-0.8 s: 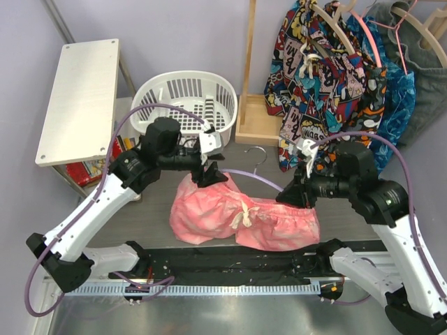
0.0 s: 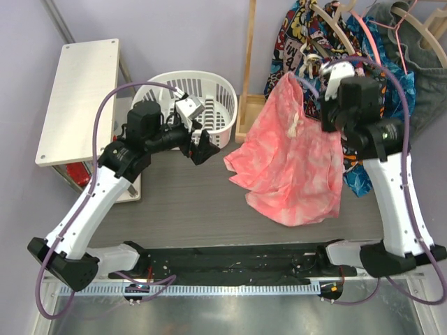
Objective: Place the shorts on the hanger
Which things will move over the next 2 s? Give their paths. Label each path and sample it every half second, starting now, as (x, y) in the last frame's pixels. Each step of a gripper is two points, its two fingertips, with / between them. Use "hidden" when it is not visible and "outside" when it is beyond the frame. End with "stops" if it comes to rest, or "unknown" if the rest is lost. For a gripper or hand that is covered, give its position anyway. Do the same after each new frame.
pink shorts with white drawstring: (290, 155) (293, 114) (287, 94) (289, 95) (291, 100)
lilac hanger with metal hook: (315, 93) (314, 42) (308, 20) (306, 20) (311, 26)
robot's left gripper: (204, 127)/(220, 148) (201, 131)/(218, 152) (199, 134)/(216, 155) (186, 133)/(205, 149) (169, 121)/(191, 134)
robot's right gripper: (324, 116)/(326, 115) (322, 60)/(325, 59) (314, 40)/(317, 39) (306, 46)/(319, 42) (315, 49)/(350, 38)

